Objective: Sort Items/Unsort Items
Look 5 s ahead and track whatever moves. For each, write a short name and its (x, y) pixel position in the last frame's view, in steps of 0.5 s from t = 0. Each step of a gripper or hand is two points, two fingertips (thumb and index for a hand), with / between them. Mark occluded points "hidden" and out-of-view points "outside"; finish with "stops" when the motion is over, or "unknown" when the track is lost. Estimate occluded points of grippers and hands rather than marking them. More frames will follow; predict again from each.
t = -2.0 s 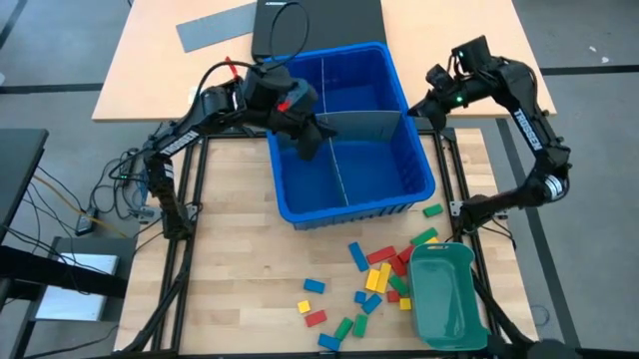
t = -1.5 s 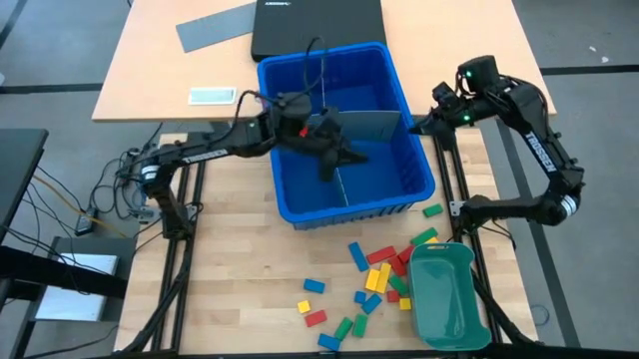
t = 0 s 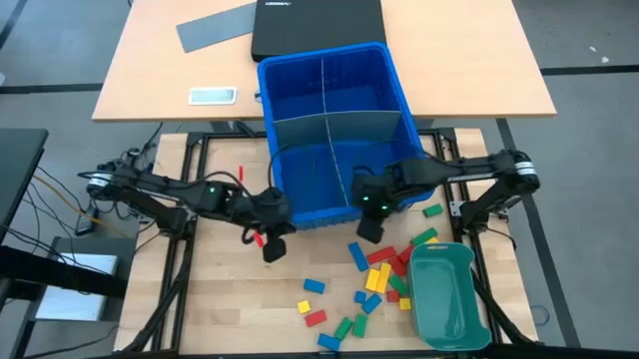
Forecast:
blue bin with dividers: (345, 135) (339, 135) (338, 135) (332, 134) (323, 130) (320, 127) (319, 127) stops
robot's left gripper: (296, 230)/(296, 230) (298, 221)/(298, 221) (287, 227)/(287, 227) (289, 224)/(289, 224) (273, 194)/(273, 194) (280, 183)/(280, 183) (286, 206)/(286, 206) (284, 206)/(284, 206) (276, 213)/(276, 213) (246, 190)/(246, 190) (253, 169)/(253, 169)
robot's right gripper: (365, 220)/(365, 220) (328, 206)/(328, 206) (414, 163)/(414, 163) (427, 178)/(427, 178) (372, 204)/(372, 204) (368, 148)/(368, 148) (398, 174)/(398, 174) (352, 189)/(352, 189) (345, 152)/(345, 152) (382, 109)/(382, 109) (397, 87)/(398, 87)

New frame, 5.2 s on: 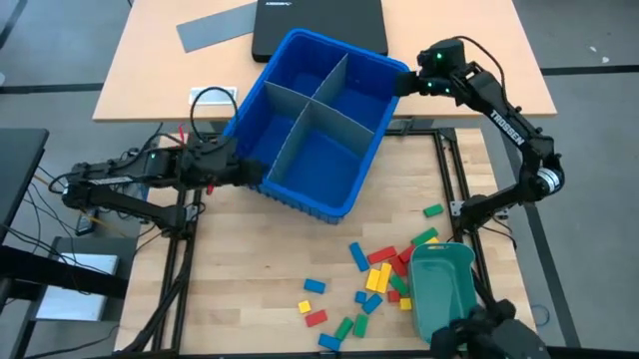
blue bin with dividers: (315, 125) (315, 125) (310, 127) (304, 132) (308, 132) (316, 127) (319, 127) (318, 131) (316, 136) (323, 134) (329, 133)
hand on the right: outside (451, 302)/(469, 299) (449, 296)/(468, 294) (455, 323)/(473, 319) outside outside outside outside (462, 324)/(480, 319) outside outside
robot's left gripper: (269, 165)/(269, 165) (288, 185)/(291, 186) (260, 210)/(261, 210) (250, 192)/(250, 192) (242, 181)/(242, 181) (246, 162)/(246, 162) (234, 160)/(234, 160) (213, 178)/(213, 178) (228, 171)/(228, 171) (231, 148)/(231, 148) (232, 125)/(232, 125)
robot's right gripper: (402, 80)/(406, 80) (407, 62)/(413, 62) (404, 65)/(404, 65) (398, 82)/(398, 82) (413, 103)/(413, 103) (409, 107)/(409, 107) (407, 80)/(411, 80) (415, 74)/(416, 74) (404, 91)/(404, 91) (411, 107)/(411, 107) (418, 111)/(418, 111)

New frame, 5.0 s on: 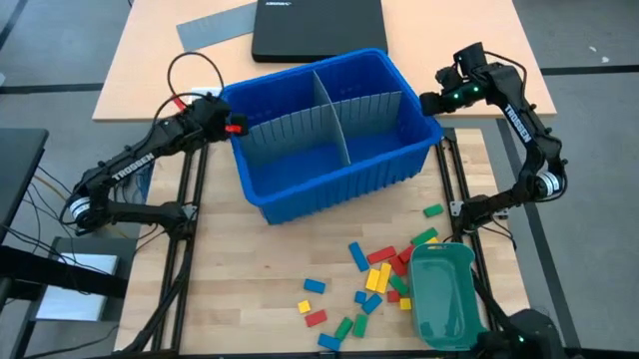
blue bin with dividers: (329, 133) (326, 123) (327, 117) (329, 116) (333, 119) (333, 119) (333, 119) (332, 115) stops
robot's left gripper: (232, 125)/(232, 125) (236, 114)/(236, 114) (238, 95)/(238, 95) (233, 89)/(233, 89) (230, 69)/(230, 69) (279, 133)/(279, 133) (276, 206)/(276, 206) (249, 176)/(249, 176) (250, 139)/(250, 139) (261, 141)/(261, 141) (260, 140)/(260, 140)
robot's right gripper: (418, 111)/(418, 111) (411, 124)/(411, 124) (415, 120)/(415, 120) (415, 105)/(419, 105) (397, 92)/(400, 89) (392, 140)/(392, 140) (393, 140)/(393, 140) (393, 136)/(393, 136) (370, 163)/(370, 162) (353, 225)/(359, 219) (346, 251)/(356, 243)

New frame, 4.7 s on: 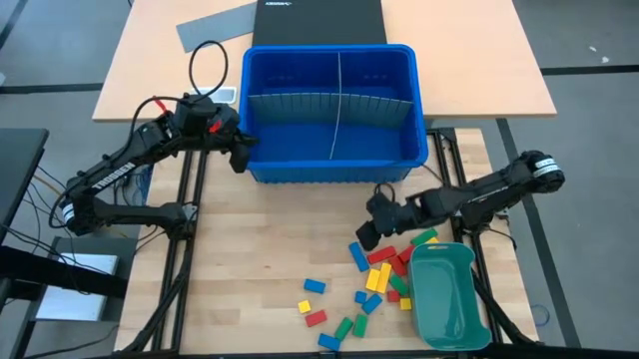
long blue block: (358, 256) (358, 256) (351, 219) (344, 182) (339, 160) hidden hidden hidden hidden hidden hidden
robot's left gripper: (260, 139)/(260, 139) (259, 141)/(259, 141) (259, 141)/(259, 141) (260, 140)/(260, 140) (265, 129)/(265, 129) (263, 125)/(263, 125) (267, 129)/(267, 129) (266, 134)/(266, 134) stops
robot's right gripper: (357, 233)/(365, 227) (351, 256)/(362, 248) (351, 259)/(362, 252) (339, 242)/(344, 237) (360, 135)/(366, 130) (362, 156)/(372, 141) (383, 250)/(382, 244) (363, 298)/(362, 297) (349, 309)/(351, 292) (360, 304)/(362, 288) (363, 301)/(365, 288)

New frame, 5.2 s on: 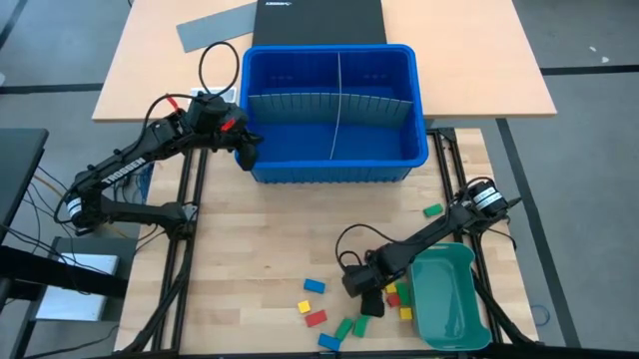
blue rectangular block: hidden (371, 303) (371, 303) (371, 303) (371, 303) hidden hidden hidden hidden (361, 125) (360, 147)
long red block: hidden (382, 254) (382, 254) (382, 254) hidden (382, 254) hidden hidden hidden (377, 240) (377, 240)
yellow rectangular block: hidden (379, 278) (379, 278) (379, 278) (379, 278) hidden hidden (377, 262) stops
long green block: hidden (424, 237) (424, 237) (424, 237) (424, 237) (426, 236) (431, 232) (435, 228) stops
robot's left gripper: (264, 138)/(264, 139) (265, 136)/(265, 137) (265, 136)/(265, 137) (265, 137)/(265, 137) (264, 135)/(264, 136) (262, 137)/(263, 138) (262, 138)/(262, 139) (262, 138)/(262, 139) (265, 141)/(265, 142) (273, 169)/(273, 171) (289, 224)/(286, 235)
robot's right gripper: (367, 295)/(368, 287) (351, 214)/(354, 205) (354, 153)/(365, 141) (352, 225)/(353, 206) (368, 305)/(360, 286) (373, 314)/(365, 297) (371, 304)/(366, 294) (361, 261)/(359, 253) (356, 145)/(361, 138) (354, 121)/(371, 110) (355, 127)/(370, 115)

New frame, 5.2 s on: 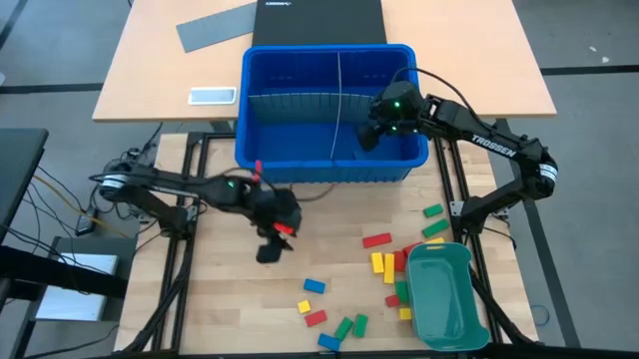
blue rectangular block: (315, 286) (315, 286) (315, 286) (317, 288) hidden (282, 206) (313, 157) (347, 131) (362, 141) (373, 149) (383, 158)
robot's left gripper: (296, 237)/(292, 250) (311, 279)/(308, 292) (314, 279)/(313, 292) (316, 283)/(314, 296) (298, 270)/(296, 278) (263, 235)/(261, 244) (316, 141)/(318, 150) (351, 131)/(352, 138) (346, 140)/(351, 152) (320, 173)/(320, 173) (319, 197)/(319, 197)
robot's right gripper: (354, 130)/(368, 118) (357, 139)/(369, 127) (358, 140)/(369, 126) (359, 142)/(370, 128) (358, 139)/(367, 126) (363, 128)/(370, 120) (362, 142)/(363, 142) (355, 158)/(355, 158) (361, 176)/(363, 170) (363, 264)/(361, 257) (360, 341)/(355, 334)

